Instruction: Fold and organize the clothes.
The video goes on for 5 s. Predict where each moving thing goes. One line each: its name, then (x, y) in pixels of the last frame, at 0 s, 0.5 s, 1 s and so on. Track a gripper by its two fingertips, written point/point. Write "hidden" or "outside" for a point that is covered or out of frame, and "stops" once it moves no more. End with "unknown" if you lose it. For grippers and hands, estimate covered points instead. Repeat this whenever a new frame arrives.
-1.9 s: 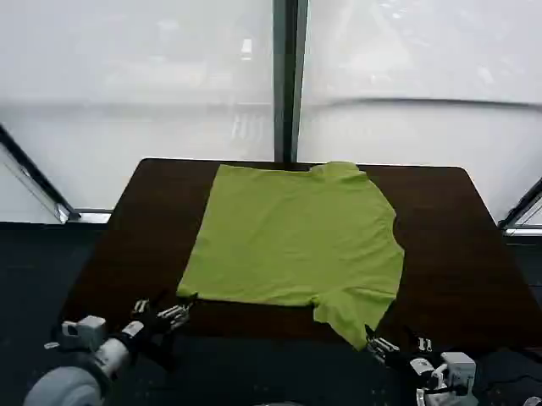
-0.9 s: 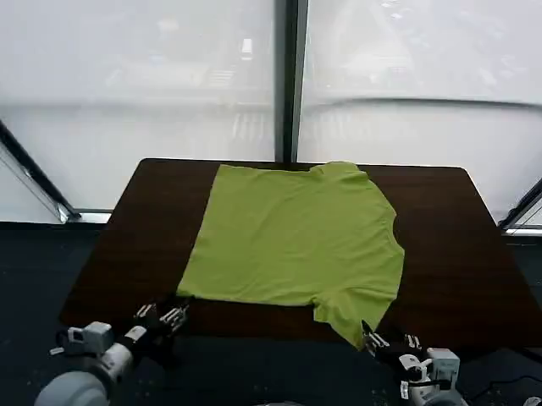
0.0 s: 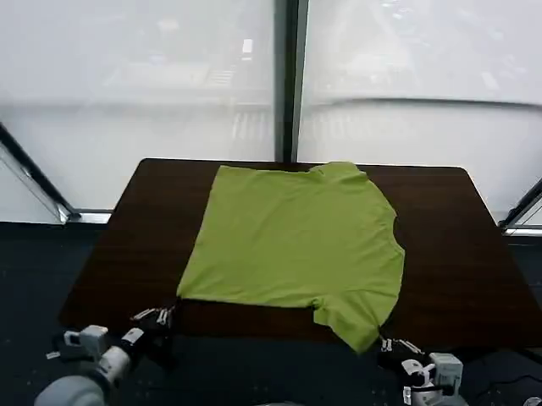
green T-shirt: (298, 244) (297, 250) (295, 245) (293, 232) (293, 228) (293, 226) (294, 226) (294, 226) (294, 226) (294, 226) (290, 232)
left gripper: (177, 297)/(180, 297) (167, 294)/(171, 294) (162, 277)/(166, 278) (170, 250)/(173, 251) (175, 240)/(179, 241) (178, 236)/(182, 237) (180, 231)/(186, 231) (172, 247)/(197, 246) (174, 258)/(199, 257) (182, 260)/(190, 260) (174, 265)/(178, 265)
right gripper: (378, 327)/(382, 327) (382, 323)/(387, 323) (382, 296)/(387, 296) (377, 253)/(382, 253) (374, 234)/(378, 234) (371, 230)/(377, 230) (368, 231)/(378, 230) (371, 249)/(402, 248) (374, 272)/(406, 269) (388, 277)/(398, 276) (391, 282)/(395, 282)

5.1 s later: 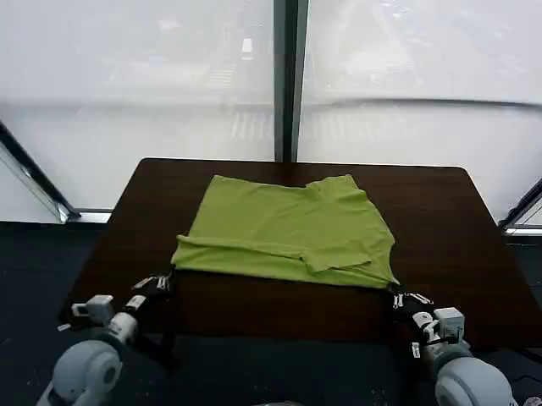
green T-shirt: (290, 233) (274, 247) (267, 253) stops
left gripper: (172, 266)/(175, 266) (152, 287)/(156, 288) (141, 295)/(149, 296) (120, 272)/(155, 269) (147, 215)/(176, 215) (176, 195)/(196, 191) (186, 195)/(204, 191) (189, 197)/(204, 193) (193, 195)/(196, 193) (186, 192)/(190, 190) (174, 199)/(177, 199)
right gripper: (390, 283)/(395, 283) (378, 295)/(382, 295) (370, 300)/(384, 299) (357, 268)/(391, 261) (351, 214)/(382, 210) (336, 196)/(358, 196) (329, 199)/(347, 200) (329, 202)/(346, 203) (335, 203)/(339, 204) (337, 199)/(341, 201) (346, 195)/(350, 197)

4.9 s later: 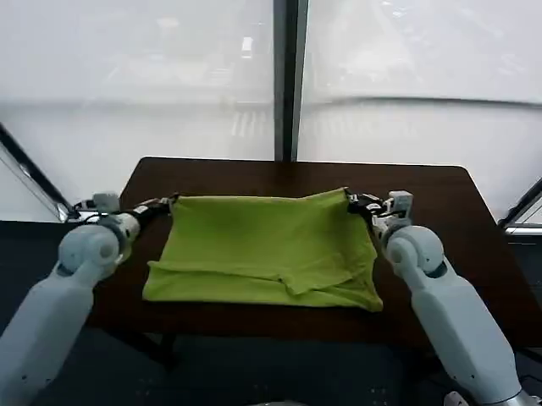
green T-shirt: (266, 251) (265, 264) (263, 275) (263, 275) (263, 275) (263, 275) (263, 274) (259, 272) stops
left gripper: (175, 195)/(179, 195) (168, 215)/(171, 215) (151, 266)/(169, 266) (147, 244)/(178, 241) (156, 238)/(182, 235) (161, 239)/(181, 236) (169, 238)/(172, 237) (161, 238)/(166, 236) (156, 250)/(167, 243) (149, 262)/(162, 250) (147, 274)/(160, 261)
right gripper: (345, 189)/(348, 191) (352, 218)/(356, 219) (340, 278)/(357, 271) (352, 251)/(384, 245) (353, 245)/(383, 243) (355, 245)/(377, 245) (364, 246)/(368, 246) (368, 243)/(374, 243) (365, 234)/(388, 231) (366, 232)/(400, 226) (368, 235)/(405, 228)

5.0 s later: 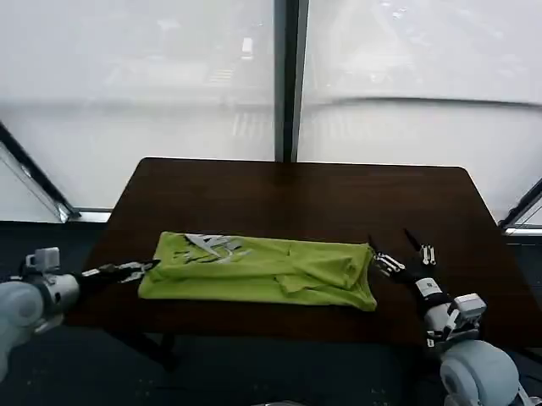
green T-shirt: (258, 270) (258, 270) (258, 270) (257, 271) (250, 270) (208, 270) (230, 269) (252, 268) (262, 268) (266, 269) (268, 270)
left gripper: (147, 274)/(160, 261) (157, 277)/(171, 264) (162, 277)/(176, 264) (166, 272)/(169, 270) (156, 265)/(158, 262) (112, 266)/(115, 264) (178, 263)/(181, 260) (245, 259)/(248, 255) (274, 257)/(276, 255) (289, 261)/(291, 258) (299, 265)/(306, 263)
right gripper: (368, 235)/(405, 228) (368, 236)/(404, 228) (366, 236)/(403, 229) (366, 235)/(402, 228) (368, 228)/(406, 223) (365, 227)/(402, 223) (382, 232)/(421, 230) (398, 237)/(439, 236) (400, 239)/(442, 240) (399, 242)/(441, 243) (392, 245)/(433, 244)

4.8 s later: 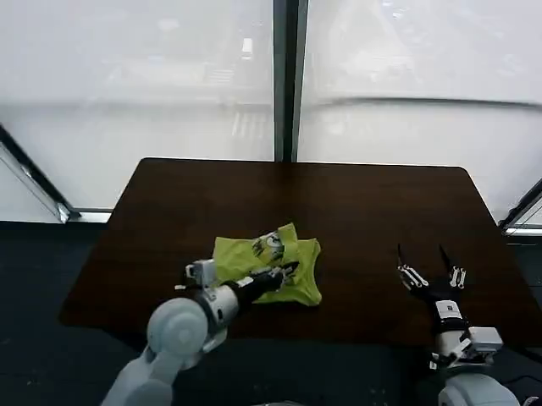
green T-shirt: (268, 269) (269, 271) (271, 273) (271, 273) (271, 273) (271, 273) (269, 272) (267, 270) (238, 255) (221, 250) (220, 250)
left gripper: (296, 265)/(299, 262) (302, 264)/(317, 265) (308, 264)/(335, 267) (261, 256)/(287, 259) (213, 248)/(240, 250) (204, 257)/(230, 257) (209, 260)/(227, 259) (218, 257)/(221, 255) (193, 240)/(196, 238) (170, 240)/(179, 237) (156, 240)/(181, 233)
right gripper: (399, 244)/(440, 244) (381, 247)/(421, 244) (363, 251)/(402, 244) (366, 248)/(405, 241) (369, 244)/(408, 238) (370, 240)/(408, 234) (370, 238)/(409, 233) (371, 237)/(410, 233) (368, 239)/(406, 234) stops

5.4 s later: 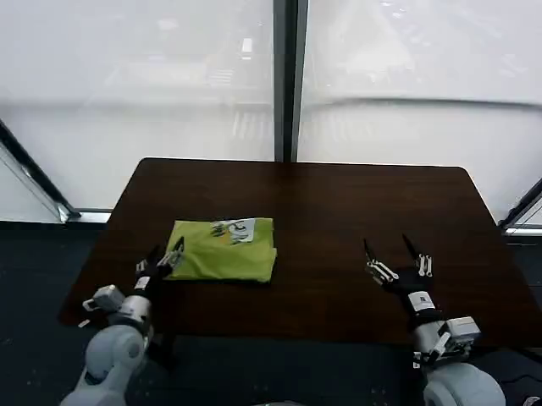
green T-shirt: (220, 250) (220, 250) (219, 250) (214, 250) (190, 243) (166, 236) (203, 253) (208, 255) (208, 255) (216, 259) (254, 271)
left gripper: (158, 245)/(183, 237) (162, 248)/(184, 238) (170, 244)/(174, 241) (164, 239)/(168, 237) (175, 224)/(178, 222) (185, 208)/(189, 206) (224, 225)/(242, 225) (201, 217)/(235, 217) (189, 220)/(223, 220) (185, 219)/(220, 219) (188, 216)/(223, 216)
right gripper: (365, 239)/(403, 233) (366, 238)/(404, 233) (366, 238)/(404, 233) (364, 239)/(402, 233) (367, 240)/(405, 237) (369, 242)/(408, 240) (333, 254)/(368, 250) (282, 268)/(310, 263) (245, 267)/(265, 266) (264, 272)/(267, 273) (305, 286)/(308, 287)

